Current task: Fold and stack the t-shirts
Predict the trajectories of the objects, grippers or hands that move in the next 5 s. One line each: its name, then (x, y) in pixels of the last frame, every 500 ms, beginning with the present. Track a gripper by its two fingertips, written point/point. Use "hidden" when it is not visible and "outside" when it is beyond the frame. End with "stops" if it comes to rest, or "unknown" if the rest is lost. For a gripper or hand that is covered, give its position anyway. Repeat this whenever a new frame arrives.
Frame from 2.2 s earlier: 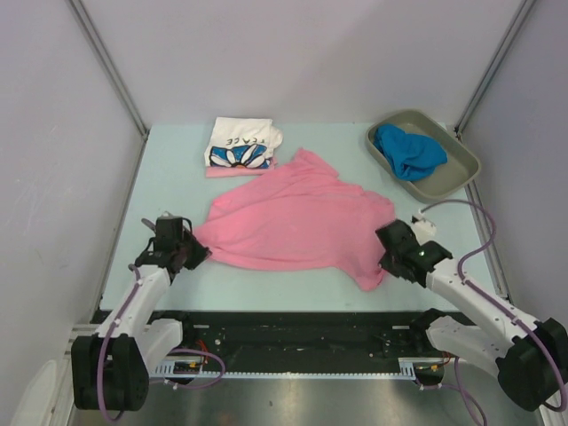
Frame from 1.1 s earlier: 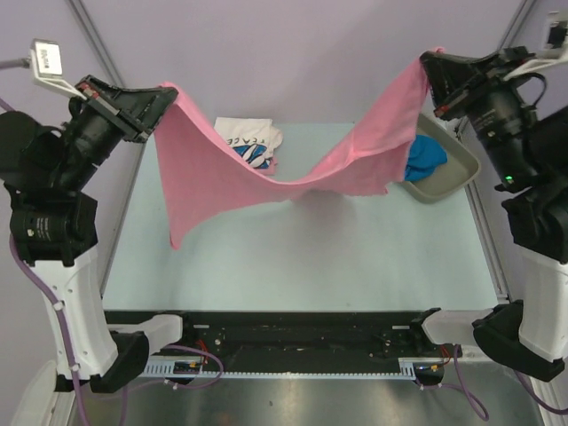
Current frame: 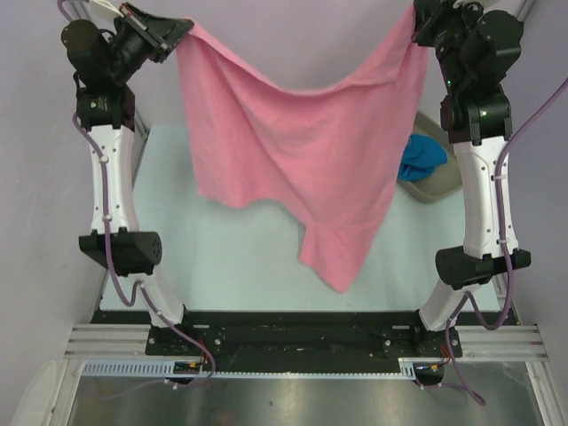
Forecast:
pink t-shirt: (306, 142) (331, 57) (298, 152) (296, 192) (299, 219) (303, 232) stops
robot's left gripper: (189, 20)/(189, 20) (173, 22)/(173, 22) (200, 175)/(200, 175) (193, 216)/(193, 216) (192, 246)/(192, 246) (175, 250)/(197, 230) (204, 209)/(221, 190) (208, 173)/(225, 155) (217, 172)/(229, 159) (220, 164)/(228, 154) (225, 162)/(225, 162)
robot's right gripper: outside outside (367, 160)/(367, 160) (361, 233)/(361, 233) (356, 278)/(356, 278) (334, 280)/(367, 267) (358, 184)/(391, 190) (336, 186)/(367, 188) (332, 197)/(361, 196) (330, 198)/(358, 197) (328, 199)/(356, 198)

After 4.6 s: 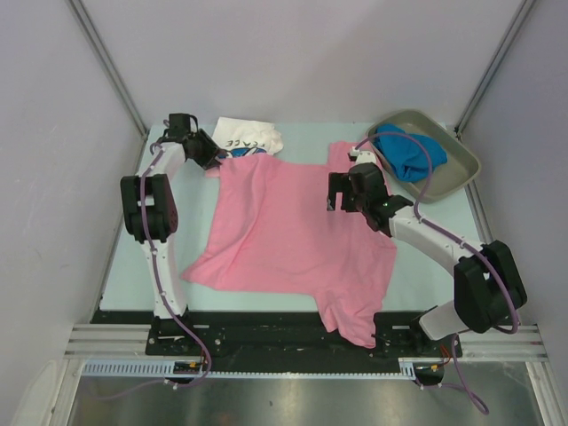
pink t-shirt: (304, 234) (304, 234) (301, 233) (298, 233) (298, 233) (298, 233) (298, 233) (298, 233) (298, 233) (301, 226) (304, 217)
robot's left gripper: (221, 163)/(227, 155) (224, 164)/(224, 164) (205, 157)/(205, 157) (195, 169)/(210, 149) (209, 207)/(232, 190) (214, 267)/(240, 254) (215, 260)/(242, 249) (214, 260)/(242, 252) (214, 254)/(243, 250) (216, 246)/(244, 239) (219, 218)/(245, 210)
robot's right gripper: (329, 198)/(357, 197) (328, 199)/(355, 198) (327, 199)/(354, 198) (329, 197)/(358, 196) (328, 222)/(360, 218) (346, 262)/(377, 263) (346, 261)/(376, 265) (346, 257)/(376, 261) (348, 242)/(377, 247) (343, 232)/(372, 236) (347, 218)/(374, 223)

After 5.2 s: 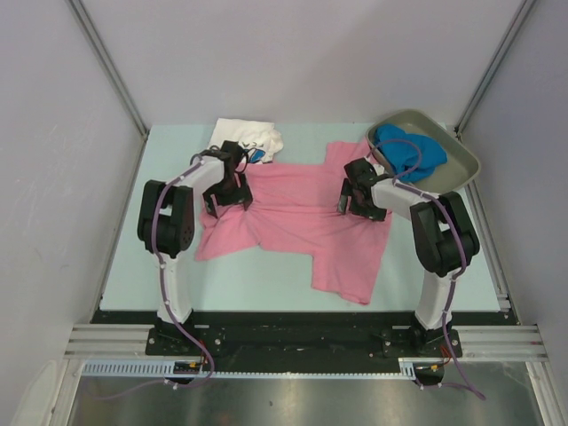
robot's left gripper: (217, 216)/(243, 208) (203, 213)/(233, 202) (203, 261)/(225, 242) (199, 264)/(219, 246) (191, 263)/(207, 248) (198, 251)/(201, 249) (202, 249)/(202, 249) (205, 249)/(205, 249) (205, 249)/(205, 249) (204, 249)/(204, 249) (201, 245)/(202, 245)
robot's right gripper: (347, 212)/(374, 218) (335, 190)/(367, 193) (339, 222)/(372, 221) (341, 232)/(374, 230) (341, 234)/(373, 233) (341, 236)/(373, 235) (355, 269)/(386, 274) (356, 289)/(381, 300) (355, 293)/(373, 303) (357, 294)/(361, 297) (365, 291)/(365, 291)

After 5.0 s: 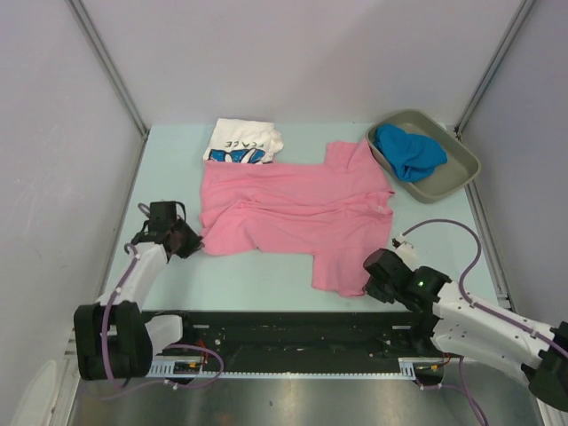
robot's left gripper: (201, 245)/(201, 245) (194, 238)/(194, 238) (190, 242)/(190, 241) (187, 241)/(188, 240) (190, 232)/(191, 232) (195, 227)/(196, 227) (199, 220)/(200, 220) (189, 214)/(206, 195) (205, 224)/(227, 206) (213, 241)/(234, 224) (215, 237)/(236, 221)
robot's right gripper: (366, 288)/(366, 288) (381, 248)/(381, 248) (408, 248)/(408, 248) (416, 247)/(416, 247) (406, 217)/(406, 217) (389, 199)/(389, 199) (387, 193)/(387, 193) (373, 176)/(381, 182) (351, 172)/(380, 182) (352, 218)/(367, 224) (348, 224)/(359, 229)

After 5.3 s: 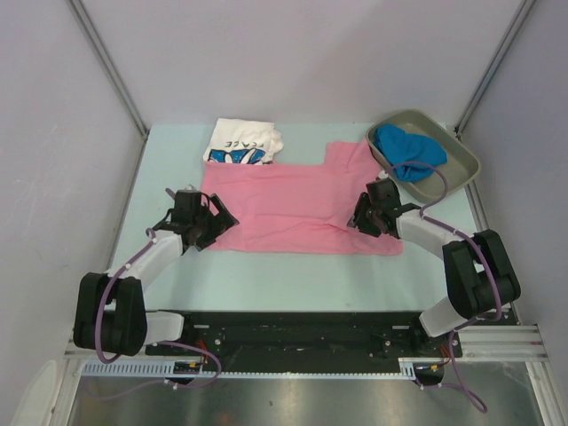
robot's left gripper: (216, 239)/(237, 222) (216, 239)/(237, 222) (215, 239)/(237, 222) (215, 240)/(236, 223) (208, 240)/(231, 224) (214, 268)/(232, 247) (219, 262)/(229, 239) (220, 259)/(229, 237) (219, 253)/(224, 238) (221, 246)/(221, 246) (222, 245)/(222, 245)
robot's right gripper: (349, 223)/(361, 228) (352, 229)/(358, 231) (354, 222)/(354, 222) (328, 197)/(331, 198) (331, 184)/(361, 190) (355, 239)/(385, 246) (360, 251)/(379, 268) (368, 254)/(383, 277) (375, 241)/(386, 264) (378, 233)/(388, 257) (382, 242)/(386, 250)

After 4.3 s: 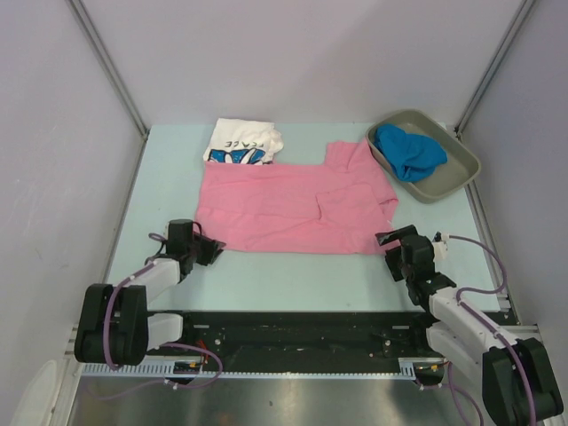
pink t-shirt: (303, 205) (303, 205) (302, 207) (301, 219) (302, 233) (302, 238) stops
robot's left gripper: (221, 249)/(222, 244) (222, 245)/(222, 245) (220, 249)/(220, 249) (216, 262)/(216, 262) (213, 277)/(213, 277) (214, 289)/(216, 283) (206, 286)/(218, 259) (205, 219)/(222, 195) (196, 190)/(214, 175) (197, 201)/(212, 192) (205, 199)/(209, 196)
robot's right gripper: (378, 235)/(388, 259) (379, 233)/(387, 252) (387, 248)/(387, 248) (391, 259)/(391, 259) (394, 281)/(394, 281) (391, 284)/(397, 293) (384, 257)/(405, 280) (365, 196)/(391, 210) (365, 166)/(391, 176) (364, 172)/(391, 178) (365, 174)/(391, 181)

